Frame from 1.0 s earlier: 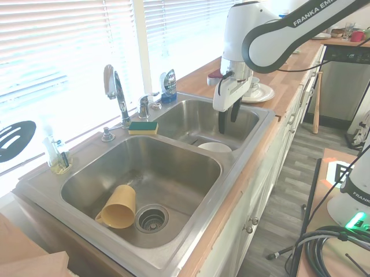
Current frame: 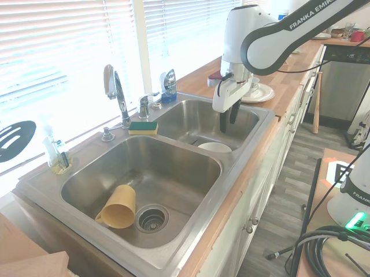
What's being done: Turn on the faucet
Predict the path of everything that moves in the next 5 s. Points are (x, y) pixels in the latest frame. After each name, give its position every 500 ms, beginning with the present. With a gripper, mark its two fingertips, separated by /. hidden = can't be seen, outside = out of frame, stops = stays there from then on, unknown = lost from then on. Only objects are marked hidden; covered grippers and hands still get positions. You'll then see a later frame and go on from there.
gripper: (233, 123)/(224, 133) (232, 124)/(226, 131) (227, 126)/(227, 127) (198, 120)/(198, 120) (178, 112)/(178, 112) (166, 111)/(166, 111) (156, 105)/(156, 105) (151, 100)/(151, 100) (149, 93)/(149, 93) (149, 94)/(149, 94) (171, 112)/(171, 112)

